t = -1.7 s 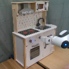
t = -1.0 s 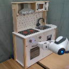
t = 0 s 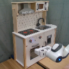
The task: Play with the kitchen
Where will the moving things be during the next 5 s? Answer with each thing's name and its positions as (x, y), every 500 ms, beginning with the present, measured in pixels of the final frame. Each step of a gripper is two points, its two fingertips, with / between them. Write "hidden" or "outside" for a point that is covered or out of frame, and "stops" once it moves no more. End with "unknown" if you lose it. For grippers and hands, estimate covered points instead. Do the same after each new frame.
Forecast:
gripper: (36, 48)/(42, 46) (36, 50)/(41, 48) (36, 49)/(41, 47) (36, 46)/(41, 45) (37, 45)/(42, 44) (37, 44)/(42, 44) (37, 43)/(41, 44) (37, 43)/(41, 45) (38, 43)/(41, 45) (38, 44)/(41, 47) (38, 44)/(40, 47)

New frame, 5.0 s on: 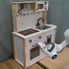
white toy oven door with window: (35, 53) (35, 53) (35, 53) (35, 53) (35, 53) (35, 53) (35, 53) (35, 53) (35, 53) (35, 53) (36, 53)
gripper: (38, 44)/(40, 47) (38, 43)/(39, 48) (37, 43)/(38, 47) (36, 42)/(36, 47) (36, 42)/(36, 47) (36, 42)/(35, 48) (36, 42)/(36, 47) (37, 42)/(38, 47) (37, 42)/(38, 47) (38, 44)/(38, 44) (39, 45)/(39, 45)

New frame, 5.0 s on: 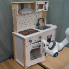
white toy oven door with window: (36, 53) (37, 54) (37, 55) (38, 55) (38, 56) (39, 57) stops
gripper: (39, 45)/(39, 45) (40, 46)/(40, 46) (41, 46)/(41, 46) (41, 48)/(41, 48) (42, 49)/(42, 49) (42, 50)/(42, 50) (42, 50)/(42, 50) (43, 47)/(43, 53) (47, 48)/(46, 54) (49, 47)/(48, 53) (49, 45)/(48, 51)

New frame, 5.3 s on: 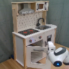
gripper: (48, 44)/(48, 51) (47, 43)/(47, 50) (46, 42)/(47, 49) (45, 41)/(47, 47) (44, 39)/(48, 44) (44, 37)/(48, 42) (46, 35)/(51, 40) (48, 35)/(54, 39) (51, 35)/(57, 39) (53, 35)/(59, 39) (54, 36)/(61, 39)

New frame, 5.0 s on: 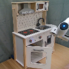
gripper: (54, 36)/(61, 39) (55, 38)/(62, 40) (54, 40)/(61, 42) (53, 40)/(60, 43) (52, 40)/(59, 42) (52, 40)/(59, 42) (51, 40)/(57, 43) (49, 40)/(55, 42) (47, 40)/(53, 43) (46, 41)/(52, 43) (45, 41)/(51, 43)

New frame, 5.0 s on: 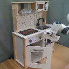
gripper: (45, 41)/(51, 43) (46, 40)/(49, 41) (48, 40)/(48, 40) (47, 40)/(47, 40) (46, 40)/(46, 40) (45, 41)/(45, 41) (43, 42)/(43, 42) (43, 44)/(43, 44) (43, 47)/(43, 47) (45, 49)/(45, 49) (45, 50)/(45, 50)

